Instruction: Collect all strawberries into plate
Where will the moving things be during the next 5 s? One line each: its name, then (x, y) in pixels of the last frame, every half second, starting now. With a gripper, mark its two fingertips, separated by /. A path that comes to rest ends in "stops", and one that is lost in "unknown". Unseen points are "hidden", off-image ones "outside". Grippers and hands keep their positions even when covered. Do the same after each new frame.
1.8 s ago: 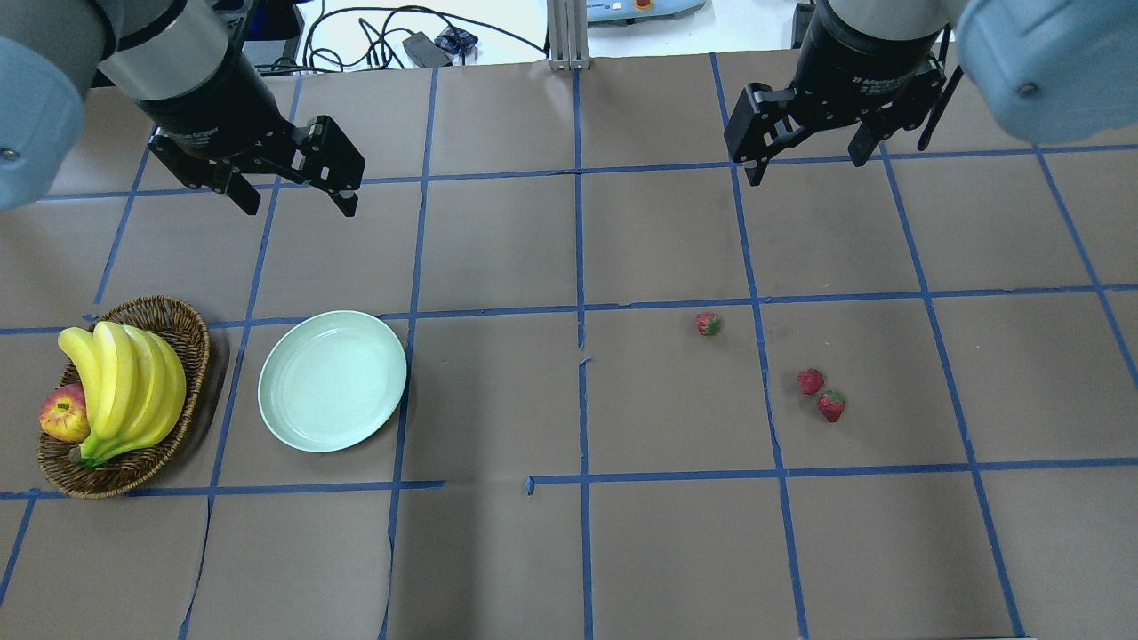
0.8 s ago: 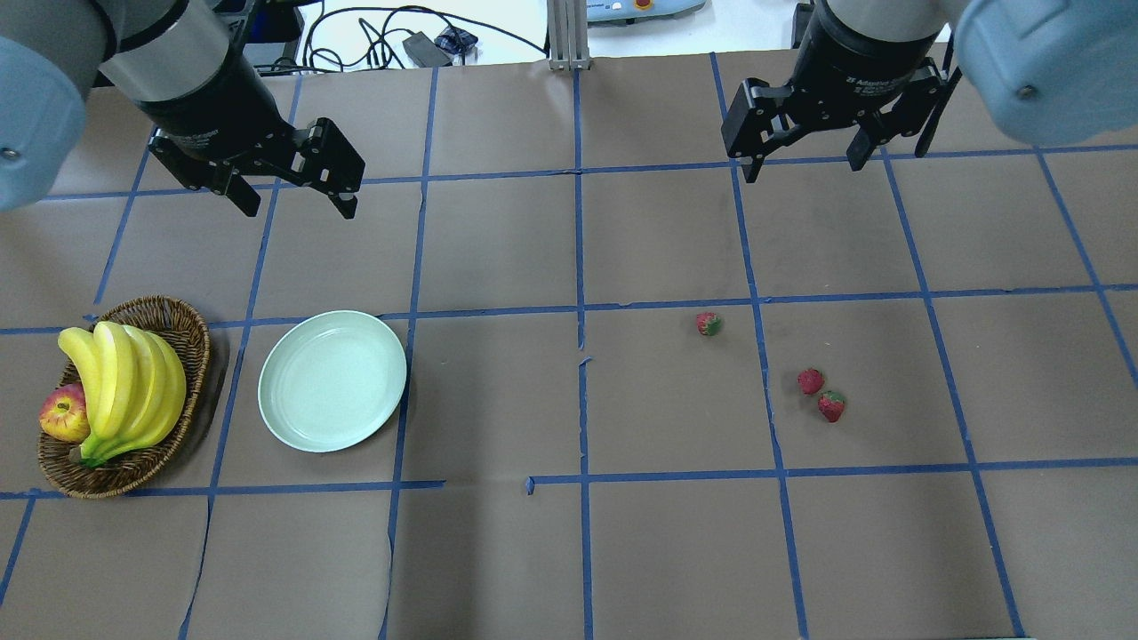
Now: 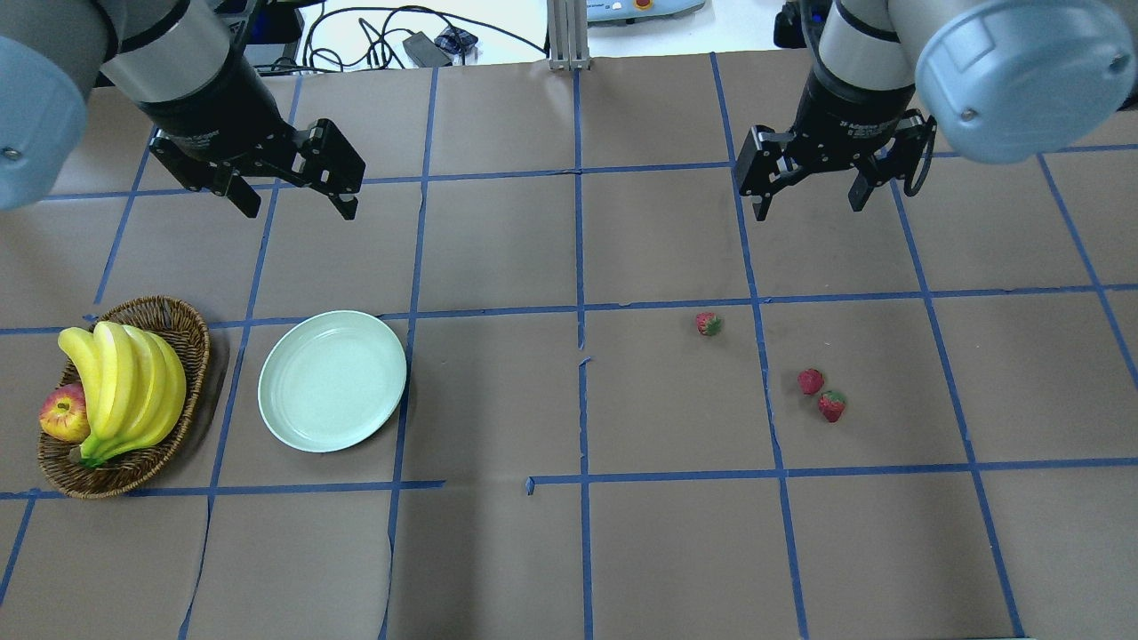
red strawberry: (830, 405) (830, 405) (830, 405) (830, 405) (830, 405) (831, 405) (839, 368) (800, 318) (719, 302) (597, 326) (539, 362)
robot's right gripper: (761, 211)/(850, 204) (776, 289)/(853, 284) (801, 383)/(870, 372) (804, 411)/(862, 386) (803, 420)/(854, 396) (816, 409)/(838, 398) (825, 374)/(846, 365) (787, 317)/(811, 312) (713, 292)/(738, 293) (592, 314)/(616, 319) (531, 354)/(554, 358)

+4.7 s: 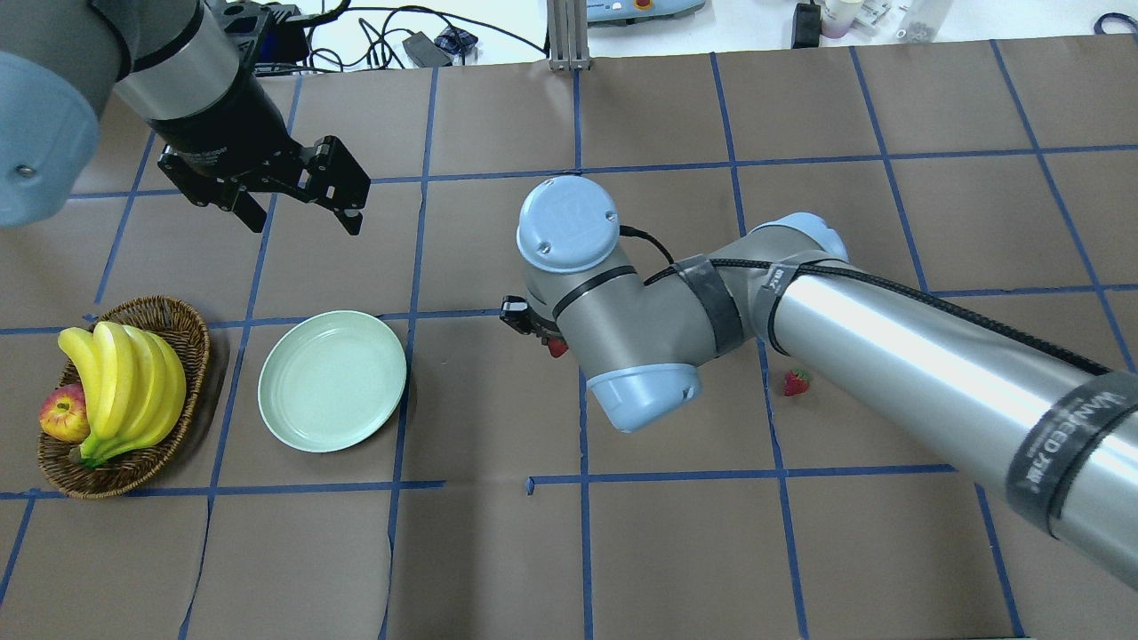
red strawberry: (557, 343) (532, 370) hidden hidden (548, 380) stops
red strawberry: (797, 382) hidden hidden hidden (797, 382) (797, 382) (797, 382) (795, 380) (780, 359) (714, 337) (621, 320)
robot's right gripper: (556, 331)/(580, 335) (528, 362)/(550, 365) (523, 359)/(569, 363) (617, 296)/(685, 302) (715, 286)/(785, 293) (753, 373)/(821, 373) (767, 396)/(831, 396) (771, 389)/(824, 388) (784, 383)/(807, 383) (719, 336)/(742, 338) (569, 322)/(591, 326)

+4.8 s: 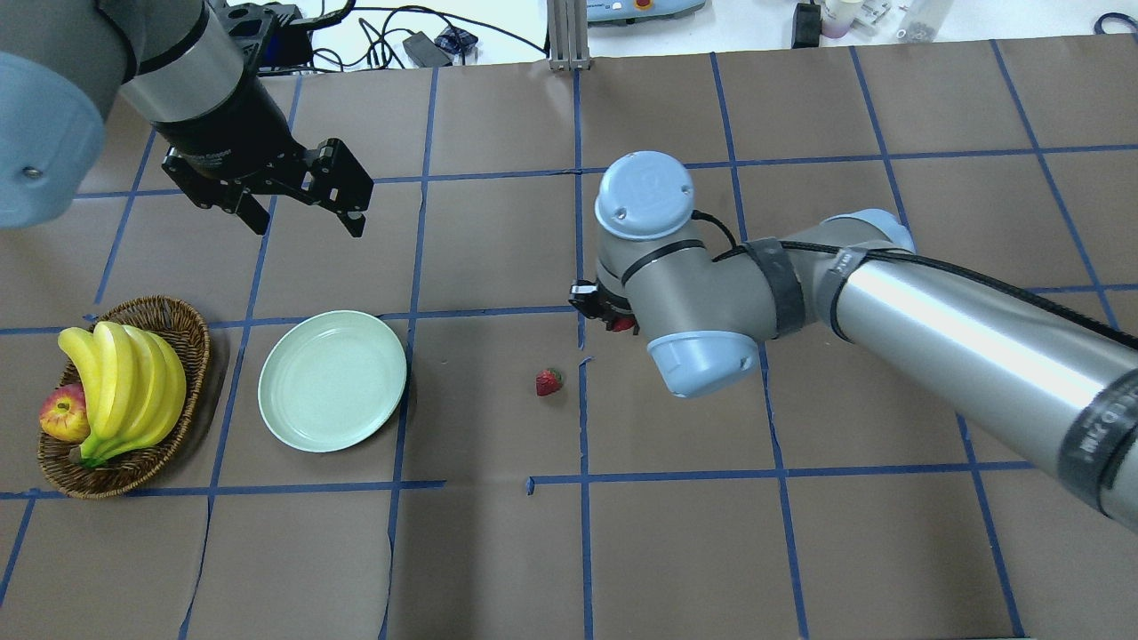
red strawberry: (621, 320) hidden hidden hidden (489, 377) stops
red strawberry with green top: hidden hidden hidden hidden (708, 324) (708, 324) (708, 324) (702, 318) (630, 314) (540, 336) (520, 353)
robot's right gripper: (618, 321)/(640, 325) (499, 350)/(520, 354) (482, 371)/(513, 376) (518, 338)/(585, 345) (649, 304)/(715, 314) (697, 317)/(761, 322) (692, 320)/(747, 325) (697, 316)/(731, 320) (644, 291)/(666, 296) (527, 336)/(549, 341) (514, 348)/(536, 353)

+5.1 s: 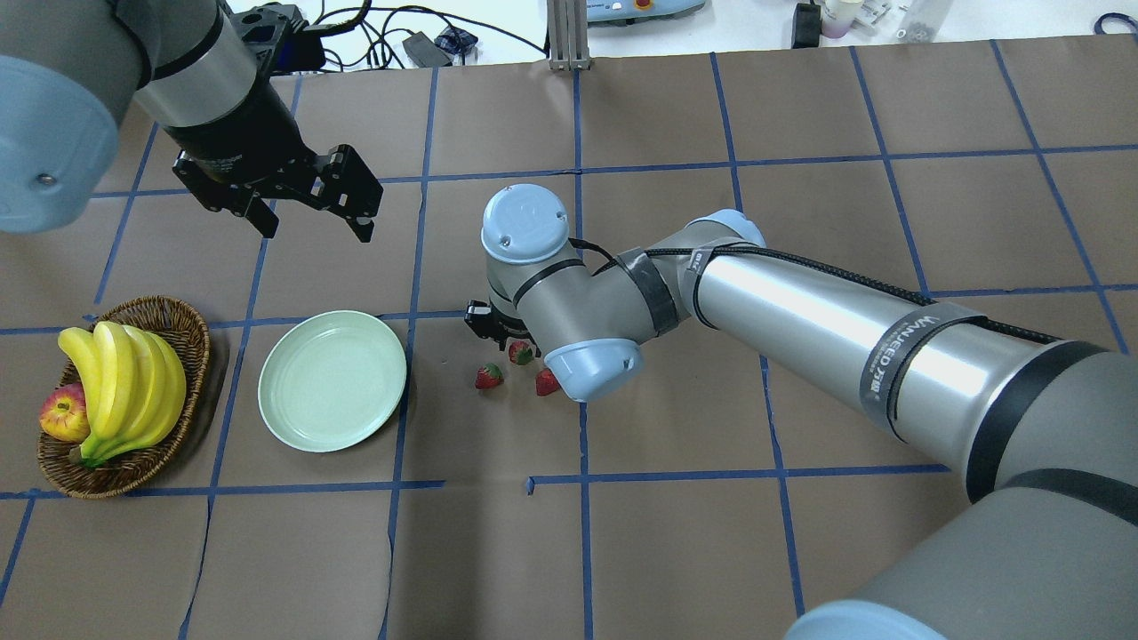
red strawberry: (489, 377) (489, 377) (489, 377) (489, 377) (489, 377) (489, 377) (489, 377) (489, 377) (489, 377) (486, 375) (443, 379)
robot's left gripper: (278, 232)/(366, 234) (279, 232)/(366, 235) (279, 232)/(367, 234) (294, 237)/(380, 240) (359, 248)/(441, 250) (417, 282)/(492, 283) (430, 307)/(499, 308) (443, 363)/(506, 362) (451, 378)/(508, 381) (474, 379)/(497, 380) (461, 359)/(483, 360)
robot's right gripper: (513, 341)/(540, 346) (581, 266)/(648, 280) (736, 220)/(811, 227) (839, 175)/(928, 173) (821, 172)/(918, 166) (833, 173)/(932, 161) stops

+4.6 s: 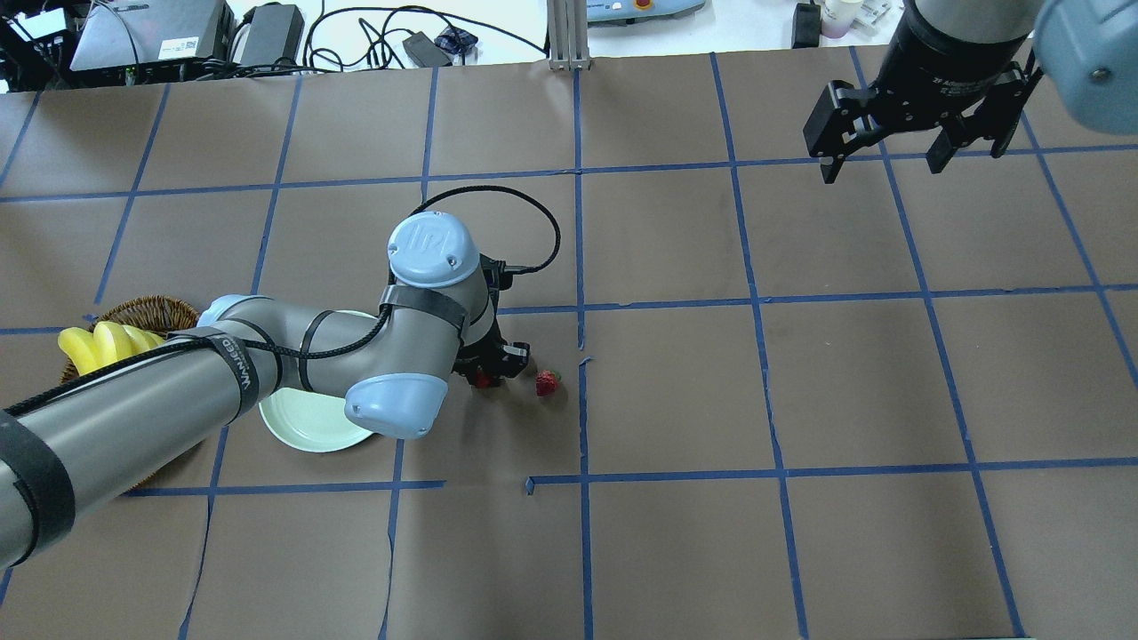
red strawberry: (485, 375) (437, 379) (388, 383) (340, 387) (363, 368) hidden hidden hidden hidden (370, 352) (370, 352)
red strawberry with green top: (519, 352) (519, 352) (519, 352) (519, 352) (519, 352) (519, 352) (519, 354) (519, 355) (514, 337) (423, 322) (357, 352)
robot's left gripper: (475, 378)/(496, 379) (454, 356)/(476, 357) (354, 369)/(376, 371) (313, 385)/(338, 389) (341, 353)/(405, 354) (447, 335)/(511, 323) (485, 349)/(546, 337) (492, 355)/(542, 346) (506, 339)/(527, 336) (421, 320)/(443, 319) (330, 359)/(352, 360)

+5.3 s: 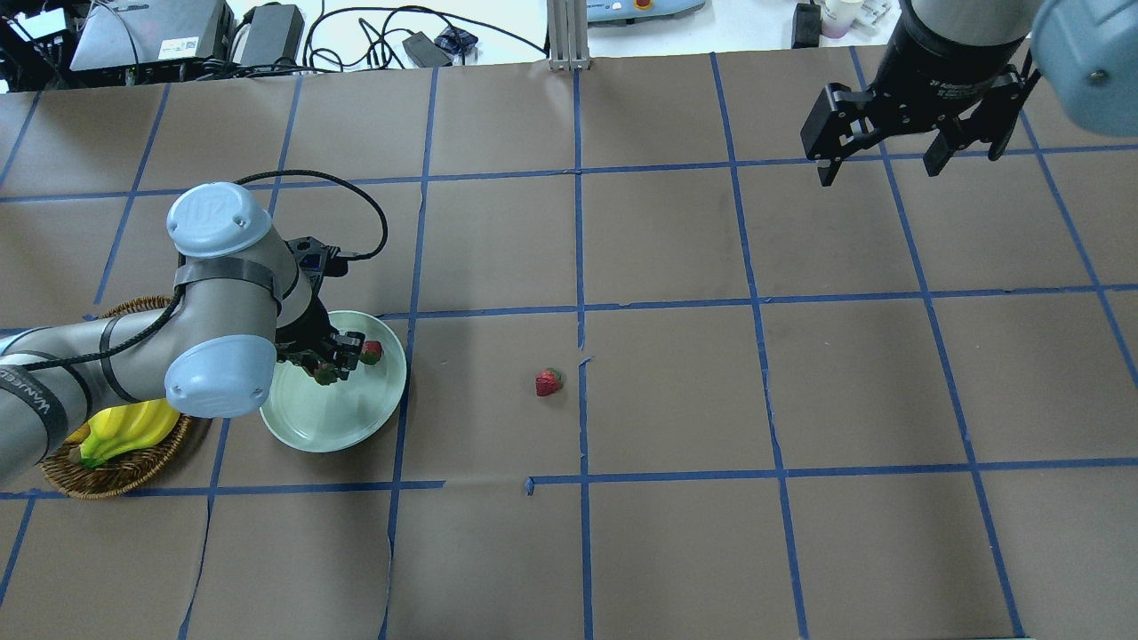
red strawberry: (548, 380) (548, 380) (548, 380) (548, 380) (528, 374) (480, 358) (431, 343) (330, 346) (327, 369) stops
red strawberry with green top: (325, 372) (336, 404) (343, 425) stops
robot's left gripper: (319, 370)/(345, 373) (338, 354)/(400, 360) (461, 351)/(527, 345) (512, 372)/(575, 366) (522, 380)/(575, 375) (527, 374)/(550, 373) (428, 340)/(452, 340) (327, 342)/(350, 345) (307, 352)/(342, 357) (254, 256)/(324, 264) (223, 193)/(307, 208)

